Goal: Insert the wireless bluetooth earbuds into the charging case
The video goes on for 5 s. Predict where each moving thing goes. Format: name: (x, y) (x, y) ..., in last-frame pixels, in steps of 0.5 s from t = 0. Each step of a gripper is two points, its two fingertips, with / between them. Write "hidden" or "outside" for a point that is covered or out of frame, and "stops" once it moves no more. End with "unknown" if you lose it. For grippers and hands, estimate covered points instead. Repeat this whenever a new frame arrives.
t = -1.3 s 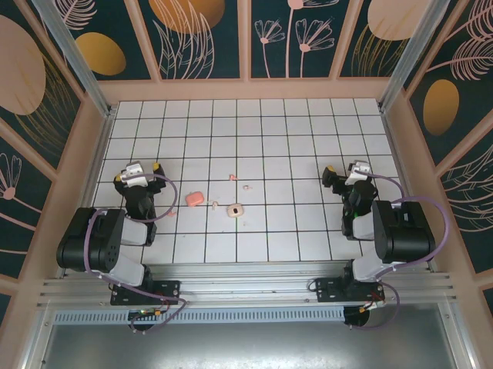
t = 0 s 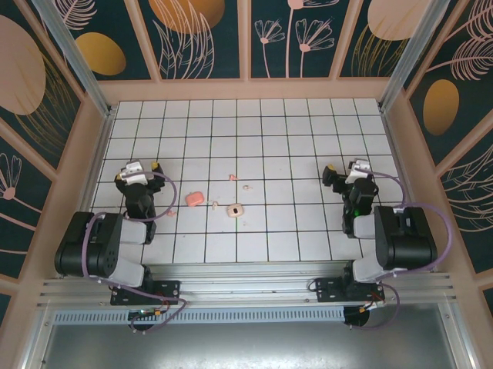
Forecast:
beige charging case: (235, 210) (235, 210) (235, 210) (235, 210) (235, 210) (235, 210) (238, 205) hidden (246, 166) stops
robot's left gripper: (126, 171)/(151, 164) (137, 143)/(157, 137) (162, 167)/(179, 161) (162, 173)/(179, 167) (160, 174)/(177, 168) (160, 174)/(177, 169) (161, 173)/(177, 169) (194, 167)/(206, 170) (226, 165)/(236, 176) (234, 160)/(243, 172) (240, 160)/(246, 168)
robot's right gripper: (331, 165)/(357, 169) (295, 141)/(321, 139) (241, 188)/(260, 181) (228, 211)/(245, 203) (225, 212)/(241, 205) (226, 213)/(241, 207) (229, 212)/(242, 207) (244, 177)/(256, 178) (244, 160)/(252, 162) (242, 157)/(249, 159) (241, 158)/(247, 160)

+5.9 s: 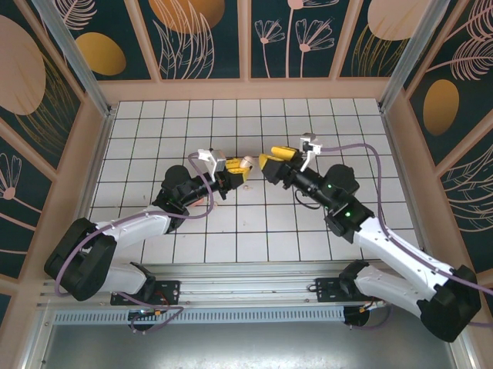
beige charging case: (246, 163) (250, 159) (255, 156) (259, 159) (262, 164) (263, 165) (263, 165) (262, 169) (261, 173) (255, 181) (250, 185)
robot's left gripper: (246, 165)/(248, 169) (246, 166)/(248, 170) (252, 158)/(254, 163) (255, 162)/(256, 167) (260, 164)/(261, 169) (261, 164)/(261, 170) (261, 163)/(261, 169) (261, 165)/(260, 171) (253, 160)/(255, 175) (241, 175)/(244, 191) (243, 179)/(245, 194)
robot's right gripper: (261, 156)/(272, 149) (262, 173)/(271, 160) (261, 168)/(268, 153) (272, 169)/(277, 152) (275, 173)/(277, 154) (273, 175)/(272, 158) (270, 176)/(268, 161) (268, 171)/(267, 165) (271, 169)/(272, 164) (260, 185)/(260, 180) (256, 189)/(256, 184)

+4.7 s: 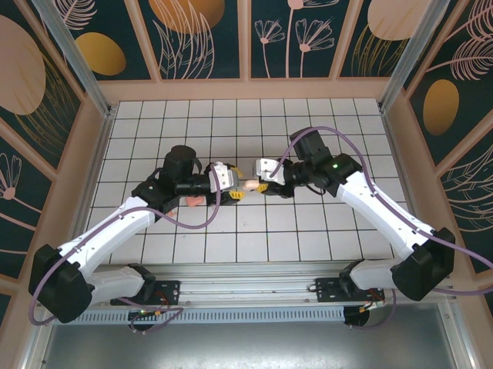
robot's left gripper: (242, 177)/(244, 193) (244, 180)/(246, 195) (246, 186)/(246, 193) (246, 185)/(247, 191) (246, 184)/(247, 189) (246, 184)/(247, 189) (247, 186)/(248, 192) (249, 181)/(250, 187) stops
robot's right gripper: (258, 188)/(258, 183) (255, 189)/(254, 184) (253, 188)/(252, 184) (252, 188)/(252, 183) (251, 189)/(251, 178) (254, 178)/(254, 168) (256, 171)/(257, 160) (257, 170)/(259, 155) (256, 178)/(256, 159) (252, 182)/(252, 163) (250, 178)/(252, 160)

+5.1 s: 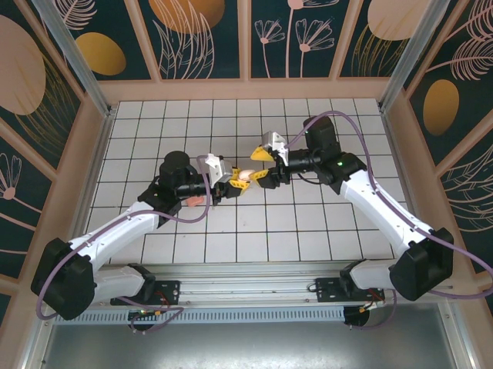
beige charging case: (246, 176) (248, 177) (247, 176) (247, 174) (246, 172) (236, 168) (211, 167) (205, 169) (202, 169) (199, 165) (200, 163)
robot's left gripper: (248, 178)/(249, 184) (249, 182)/(250, 187) (249, 182)/(250, 187) (250, 179)/(251, 184) (250, 178)/(251, 183) (242, 175)/(243, 179) (214, 169)/(217, 172) (208, 175)/(211, 178) (206, 175)/(208, 177) (203, 171)/(206, 173) (204, 169)/(207, 171)
robot's right gripper: (251, 176)/(252, 159) (251, 168)/(254, 151) (250, 167)/(254, 150) (250, 167)/(253, 150) (249, 167)/(250, 158) (251, 161)/(254, 147) (246, 148)/(254, 142) (245, 173)/(252, 163) (255, 193)/(253, 181) (249, 192)/(246, 182) (248, 192)/(246, 185)

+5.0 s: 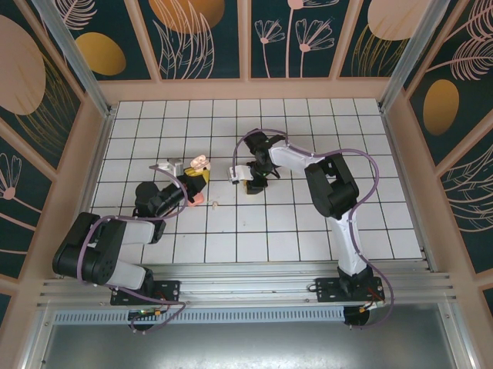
beige earbud: (247, 187) hidden hidden hidden hidden hidden (281, 220) stops
robot's right gripper: (248, 192)/(246, 185) (247, 190)/(247, 186) (251, 193)/(251, 189) (261, 193)/(263, 191) (273, 197)/(276, 197) (276, 212)/(280, 212) (279, 218)/(286, 220) (280, 207)/(289, 209) (280, 214)/(288, 215) (279, 218)/(286, 218) (281, 219)/(285, 219)

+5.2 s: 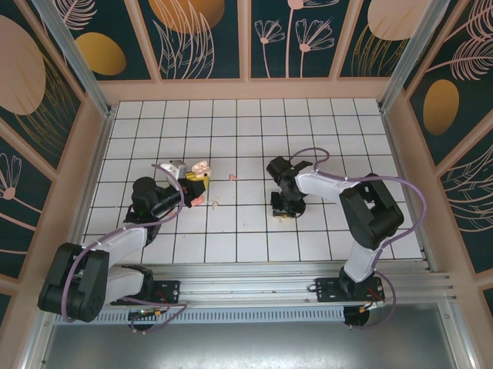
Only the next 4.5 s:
beige charging case: (201, 168) (210, 170) (216, 170) (217, 167) stops
beige earbud: (280, 219) hidden hidden (226, 164) (224, 164) (223, 165) stops
robot's left gripper: (204, 175)/(207, 177) (213, 175)/(216, 178) (220, 175)/(222, 179) (220, 172)/(223, 176) stops
robot's right gripper: (279, 216)/(283, 216) (263, 163)/(267, 164) (238, 151)/(242, 149) (227, 160)/(230, 159) (226, 161)/(229, 160) (226, 161)/(229, 159) (226, 165)/(229, 163) (224, 168)/(231, 164) (221, 166)/(234, 158) (233, 158)/(241, 157)

